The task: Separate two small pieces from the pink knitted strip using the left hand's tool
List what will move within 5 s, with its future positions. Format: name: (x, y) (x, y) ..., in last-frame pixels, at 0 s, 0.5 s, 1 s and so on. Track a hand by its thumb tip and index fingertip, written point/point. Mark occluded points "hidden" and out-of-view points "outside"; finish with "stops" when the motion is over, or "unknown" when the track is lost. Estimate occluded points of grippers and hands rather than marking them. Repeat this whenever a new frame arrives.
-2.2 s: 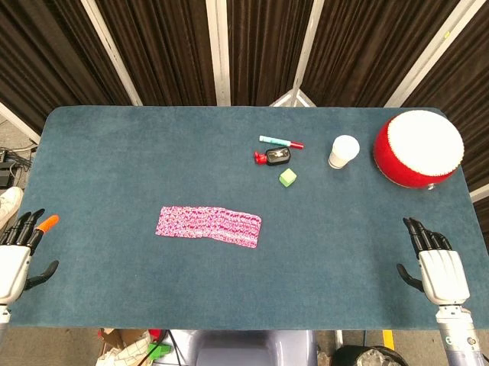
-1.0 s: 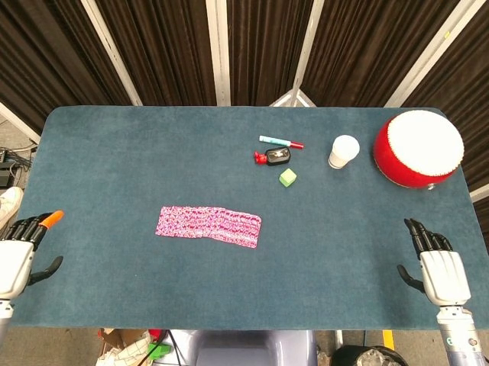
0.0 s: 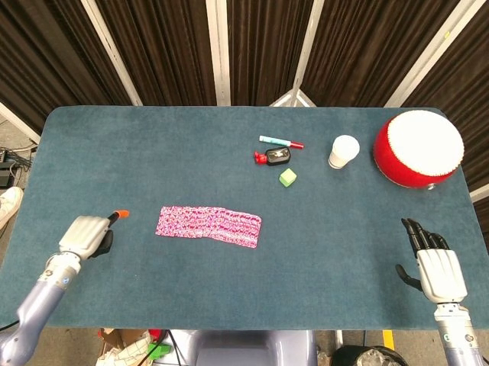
pink patterned card: (168, 221) (168, 221) (168, 221) (167, 221) (163, 222) (149, 222) (131, 223) (124, 224) stops
left hand: (111, 231)/(128, 213) (139, 235)/(156, 220) (147, 236)/(163, 217) (150, 239)/(166, 219) (146, 240)/(162, 221) (133, 240)/(149, 221) (116, 240)/(131, 221) (113, 238)/(128, 218) (130, 234)/(147, 215) (149, 234)/(166, 216) (158, 236)/(174, 217)

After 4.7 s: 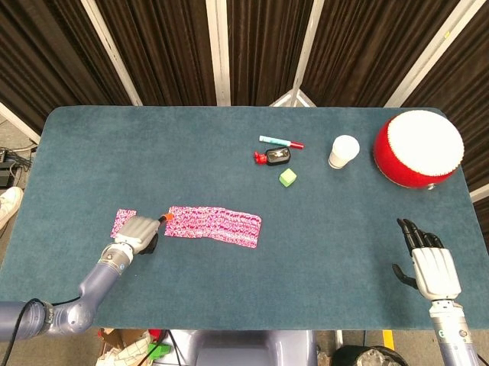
pink patterned card: (176, 221) (176, 221) (176, 220) (175, 214) (173, 207) (168, 199) (167, 189) (168, 184) stops
left hand: (157, 235)/(173, 216) (160, 237)/(175, 217) (160, 237)/(176, 217) (158, 233)/(173, 211) (157, 228)/(172, 205) (153, 219)/(167, 196) (154, 210)/(165, 186) (157, 204)/(167, 181) (143, 208)/(156, 180) (121, 222)/(134, 189) (96, 242)/(107, 204)

